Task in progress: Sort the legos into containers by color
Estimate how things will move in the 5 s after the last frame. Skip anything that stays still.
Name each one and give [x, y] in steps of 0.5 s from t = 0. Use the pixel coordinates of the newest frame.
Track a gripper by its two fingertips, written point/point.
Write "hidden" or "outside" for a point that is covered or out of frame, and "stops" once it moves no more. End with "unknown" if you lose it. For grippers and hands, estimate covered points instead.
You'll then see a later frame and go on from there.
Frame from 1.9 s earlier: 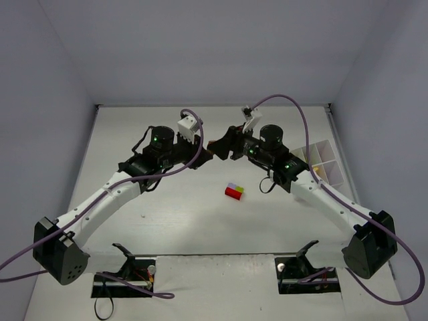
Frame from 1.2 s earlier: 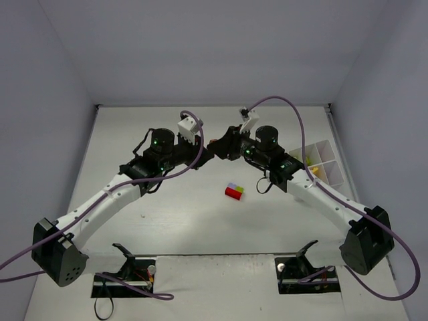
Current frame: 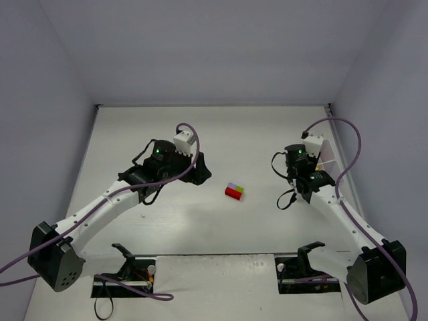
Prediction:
red lego brick: [233, 193] [233, 193] [233, 193] [233, 193] [233, 193] [233, 193] [233, 193] [233, 193] [232, 194] [228, 183] [225, 174]
robot's left gripper: [197, 168]/[211, 173] [196, 169]/[209, 174] [195, 169]/[209, 174] [196, 169]/[209, 175] [196, 170]/[209, 175] [191, 179]/[205, 182] [187, 179]/[202, 181] [188, 180]/[202, 181] [188, 180]/[202, 182] [188, 180]/[202, 180] [196, 166]/[208, 164]
robot's right gripper: [297, 166]/[303, 167] [302, 174]/[308, 176] [300, 172]/[309, 176] [288, 171]/[297, 172] [241, 184]/[249, 179] [228, 195]/[234, 190] [222, 197]/[229, 191] [229, 192]/[239, 184] [233, 201]/[241, 192] [232, 195]/[237, 189] [227, 176]/[233, 170]

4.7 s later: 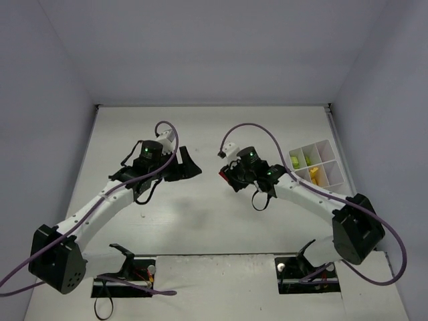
red lego brick: [225, 177] [225, 173] [224, 170] [223, 167] [222, 169] [202, 163] [198, 172] [199, 175] [200, 175] [200, 178] [203, 173]
lavender lego brick: hidden hidden hidden [225, 156] [224, 157] [205, 153] [202, 164] [203, 167] [204, 170] [205, 174] [207, 167]
lime green lego brick: hidden hidden hidden hidden hidden [206, 161] [205, 173] [206, 176] [213, 173] [237, 160] hidden
robot's left gripper: [188, 173]/[201, 171] [202, 158]/[213, 157] [213, 162]/[224, 162] [218, 158]/[225, 158] [222, 159]/[226, 159] [199, 150]/[203, 153] [202, 164]/[203, 169] [203, 168]/[204, 173] [204, 168]/[205, 173] [204, 172]/[205, 177] [206, 166]/[208, 170]
robot's right gripper: [229, 183]/[235, 178] [225, 174]/[232, 168] [223, 172]/[230, 167] [223, 172]/[230, 167] [222, 174]/[229, 168] [215, 178]/[223, 168] [206, 179]/[212, 165] [204, 183]/[208, 170] [207, 180]/[208, 175] [237, 165]/[240, 161] [303, 147]/[309, 146]

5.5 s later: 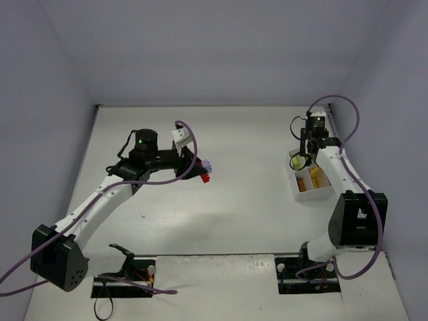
red lego brick: [203, 173] [203, 173] [204, 174] [206, 173] [200, 164] hidden hidden hidden hidden [201, 167] [203, 165]
lavender lego brick: [207, 167] [207, 167] [208, 168] [210, 167] [204, 159] [203, 159] [204, 160] [206, 160] [240, 150] hidden hidden
robot's left gripper: [206, 166]/[208, 170] [206, 165]/[207, 169] [207, 167]/[208, 171] [209, 167]/[210, 171] [204, 160]/[206, 165] [202, 155]/[204, 161] [201, 155]/[203, 161] [200, 155]/[203, 160] [200, 158]/[202, 164] [203, 162]/[206, 167] [205, 160]/[207, 165]
robot's right gripper: [307, 152]/[313, 153] [301, 152]/[313, 153] [253, 147]/[262, 139] [221, 168]/[223, 156] [214, 161]/[218, 153] [201, 156]/[208, 154] [197, 159]/[202, 158] [199, 158]/[201, 158] [231, 144]/[234, 145] [314, 143]/[321, 145] [332, 163]/[338, 167]

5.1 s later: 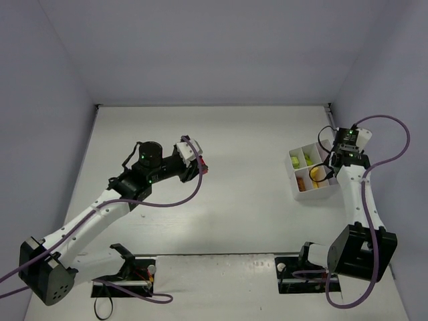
red lego brick: [203, 165] [204, 165] [211, 161] [221, 153] [226, 149] [227, 146] [240, 143] [274, 145] hidden hidden hidden
robot's left gripper: [205, 160]/[207, 165] [205, 160]/[208, 165] [209, 152]/[213, 156] [221, 145]/[224, 146] [223, 141]/[226, 140] [224, 141]/[227, 139] [216, 145]/[227, 143] [196, 146]/[209, 146] [188, 148]/[202, 149] stops
robot's right gripper: [332, 165]/[338, 169] [328, 167]/[339, 175] [286, 147]/[299, 148] [243, 151]/[252, 142] [225, 156]/[233, 146] [221, 154]/[226, 147] [234, 151]/[237, 149] [287, 160]/[291, 159] [301, 166]/[306, 166] [311, 162]/[315, 162] [308, 159]/[312, 159]

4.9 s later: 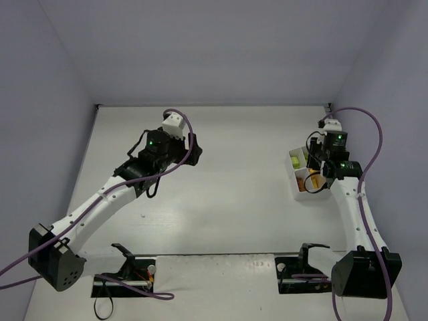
robot's left gripper: [186, 145]/[201, 149] [189, 144]/[205, 148] [193, 138]/[209, 141] [195, 135]/[211, 139] [197, 136]/[212, 139] [198, 137]/[213, 140] [193, 142]/[208, 146] [189, 149]/[203, 155] [186, 147]/[201, 154] [186, 147]/[201, 154] [177, 151]/[193, 156]
robot's right gripper: [309, 160]/[313, 161] [306, 158]/[310, 158] [307, 157]/[311, 157] [307, 157]/[312, 157] [308, 156]/[312, 157] [309, 154]/[313, 154] [317, 145]/[321, 145] [322, 151]/[327, 151] [321, 154]/[325, 154] [318, 152]/[332, 153] [311, 133]/[338, 135]

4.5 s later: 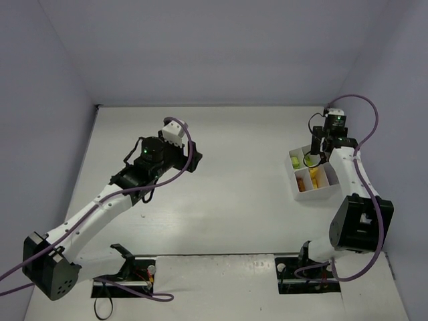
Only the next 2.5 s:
robot's left gripper: [186, 147]/[201, 154] [174, 151]/[190, 156] [148, 150]/[167, 152] [135, 159]/[154, 161] [124, 165]/[144, 166] [121, 168]/[141, 168]
robot's right gripper: [317, 150]/[331, 151] [310, 134]/[337, 135] [299, 148]/[326, 147] [295, 163]/[322, 159] [294, 169]/[320, 164] [295, 168]/[322, 164]

